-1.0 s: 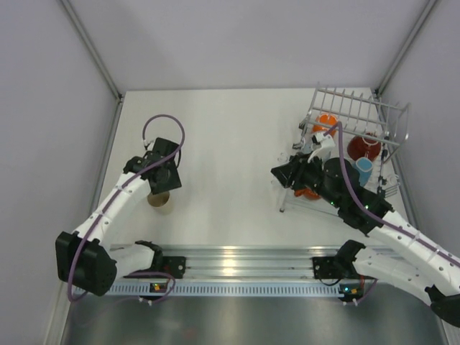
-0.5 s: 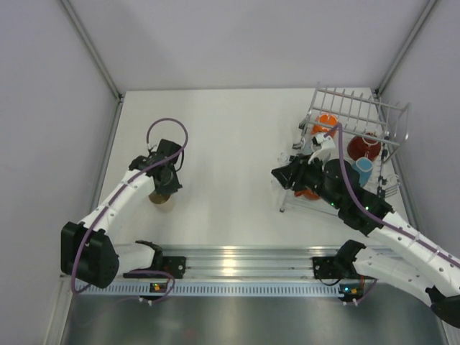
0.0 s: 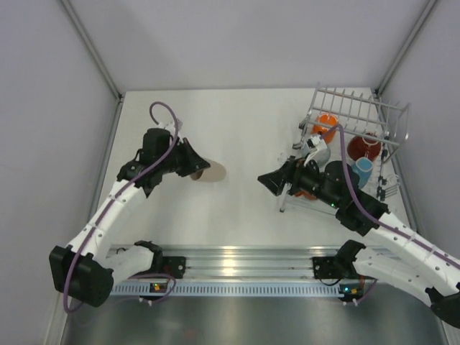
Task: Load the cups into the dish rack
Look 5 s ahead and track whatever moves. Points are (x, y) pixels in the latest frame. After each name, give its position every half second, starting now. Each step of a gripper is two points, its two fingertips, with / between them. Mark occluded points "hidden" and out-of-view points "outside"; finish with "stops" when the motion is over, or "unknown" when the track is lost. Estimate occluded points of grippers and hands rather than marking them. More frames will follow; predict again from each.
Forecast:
beige cup: (208, 171) (222, 155) (233, 142) (233, 147) (234, 149) (240, 152) (273, 156) hidden hidden hidden hidden
robot's left gripper: (209, 165)/(209, 165) (221, 139)/(221, 139) (215, 141)/(215, 141) (216, 146)/(216, 146) (217, 148)/(217, 148) (222, 149)/(213, 147) (225, 155)/(218, 149) (225, 162)/(224, 155) (222, 164)/(222, 158) stops
robot's right gripper: (259, 176)/(275, 171) (257, 166)/(269, 159) (245, 154)/(256, 147) (242, 145)/(250, 136) (241, 145)/(246, 138) (244, 147)/(248, 143) (273, 148)/(284, 149) (335, 162)/(352, 171) (355, 173)/(371, 186) (361, 182)/(376, 197) (360, 190)/(373, 205)

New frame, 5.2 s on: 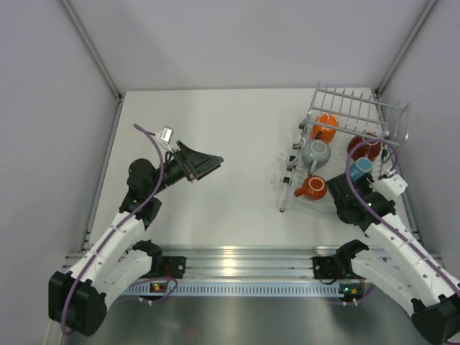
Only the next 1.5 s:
robot's left gripper: (220, 163)/(222, 158) (219, 163)/(222, 157) (211, 148)/(220, 146) (187, 137)/(206, 136)
robot's right gripper: (360, 190)/(373, 205) (358, 185)/(378, 208) (365, 167)/(387, 191) (308, 151)/(334, 158)

